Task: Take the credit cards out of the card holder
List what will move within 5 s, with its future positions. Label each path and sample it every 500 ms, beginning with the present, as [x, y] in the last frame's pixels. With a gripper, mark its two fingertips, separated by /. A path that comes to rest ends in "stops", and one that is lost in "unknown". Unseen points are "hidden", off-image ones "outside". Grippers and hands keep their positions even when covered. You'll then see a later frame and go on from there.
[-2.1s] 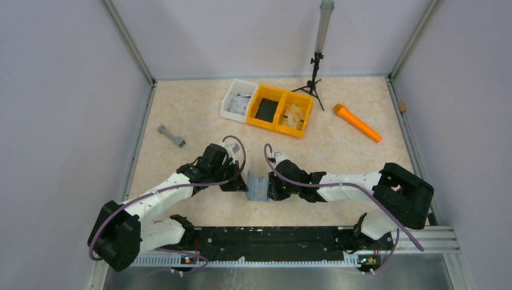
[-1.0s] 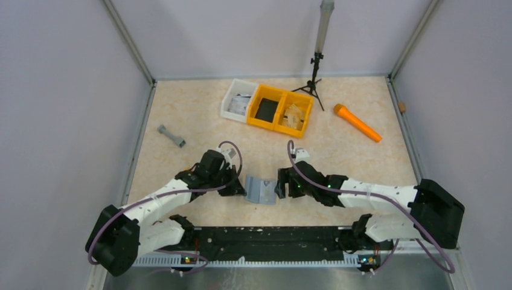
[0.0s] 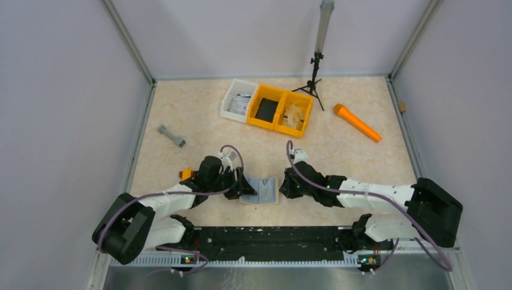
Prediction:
blue-sleeved card holder: [260, 191] [266, 188] [269, 177] [268, 172] [272, 173] [274, 173] [274, 172] [283, 176] stops
silver credit card: [268, 191] [272, 188] [277, 177] [277, 171] [282, 173] stops
robot's left gripper: [250, 194]/[257, 192] [255, 191]/[255, 191] [256, 180]/[256, 180] [254, 175]/[254, 175] [256, 177]/[256, 177] [256, 177]/[256, 177] [256, 176]/[256, 176] [245, 171]/[250, 170] [260, 178]/[263, 177] [268, 173]/[271, 172] [270, 172]/[273, 171]
robot's right gripper: [282, 188]/[282, 188] [283, 183]/[283, 183] [285, 185]/[303, 186] [290, 176]/[299, 180] [289, 169]/[294, 172] stops

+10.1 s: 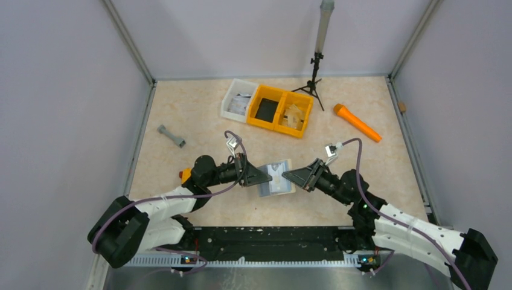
blue-sleeved card holder: [275, 178] [276, 177] [275, 178] [274, 179] [274, 180] [276, 180] [281, 180] [293, 179] [304, 171] [311, 163] [314, 159]
silver credit card: [278, 178] [278, 177] [278, 178] [278, 179] [277, 179] [276, 180] [272, 180] [265, 177] [250, 133] [241, 105] [241, 102]
robot's left gripper: [271, 177]/[271, 177] [272, 177]/[272, 176] [271, 177]/[271, 177] [271, 178]/[271, 178] [270, 179]/[270, 179] [269, 178]/[269, 178] [265, 179]/[265, 179] [259, 176]/[259, 176] [245, 135]/[245, 135] [234, 105]/[234, 105] [237, 90]/[237, 90]
robot's right gripper: [284, 172]/[284, 173] [284, 171]/[284, 171] [288, 173]/[288, 173] [285, 173]/[286, 174] [284, 174]/[284, 174] [286, 175]/[286, 175] [291, 176]/[291, 176] [300, 174]/[300, 174] [310, 166]/[310, 166] [317, 160]/[317, 160] [321, 157]/[321, 157]

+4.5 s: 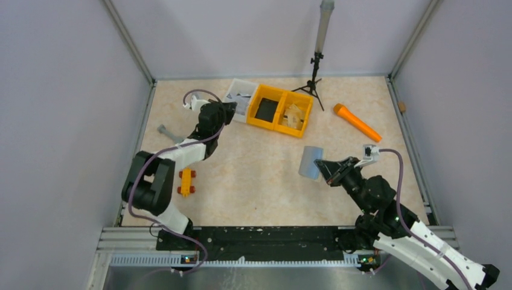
blue-sleeved card holder: [311, 162] [314, 159] [316, 159] [315, 159] [316, 159] [311, 162] [293, 170] [282, 167] [277, 161] stops
robot's left gripper: [234, 102]/[234, 102] [238, 90]/[238, 90] [240, 92]/[240, 92] [239, 95]/[239, 95] [239, 104]/[239, 97] [233, 106]/[236, 92] [244, 142]/[248, 135] [247, 156]/[247, 154] [251, 158]/[248, 155] [261, 158]/[255, 156] [260, 157]/[257, 157]
robot's right gripper: [317, 159]/[317, 159] [321, 157]/[321, 157] [322, 156]/[322, 156] [322, 156]/[322, 156] [322, 157]/[322, 157] [321, 158]/[321, 158] [301, 164]/[301, 164] [289, 163]/[289, 163] [288, 154]/[288, 154] [286, 151]/[286, 151] [295, 155]/[295, 155]

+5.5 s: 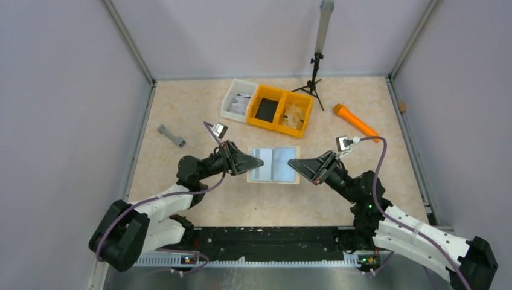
blue-sleeved card holder: [274, 165] [273, 178] [270, 194] [267, 195] [269, 196] [275, 196] stops
robot's left gripper: [263, 162]/[263, 161] [263, 173]/[264, 173] [262, 189]/[263, 189] [258, 191]/[259, 191] [258, 192]/[264, 190] [258, 192]/[262, 191] [259, 194]/[261, 193] [260, 193]/[262, 193] [261, 195]/[262, 194] [266, 192]/[266, 192] [269, 191]/[269, 191]
robot's right gripper: [290, 160]/[290, 160] [285, 175]/[297, 174] [284, 189]/[302, 185] [267, 194]/[279, 191] [255, 199]/[269, 194] [254, 200]/[268, 195] [263, 198]/[274, 195] [276, 198]/[283, 197] stops

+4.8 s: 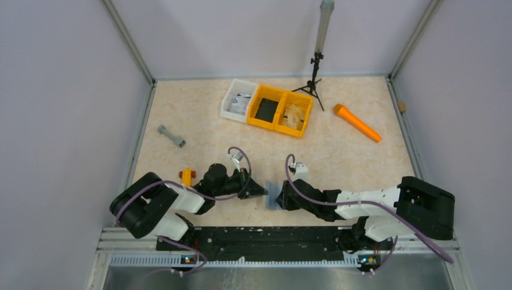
robot's right gripper: [277, 199]/[280, 199] [277, 200]/[287, 198] [269, 203]/[281, 200] [271, 199]/[279, 198] [275, 198]/[284, 196] [281, 196]/[281, 196] [279, 198]/[285, 197] [288, 197]/[303, 194] [281, 196]/[283, 195] [279, 200]/[280, 200] [278, 200]/[279, 200]

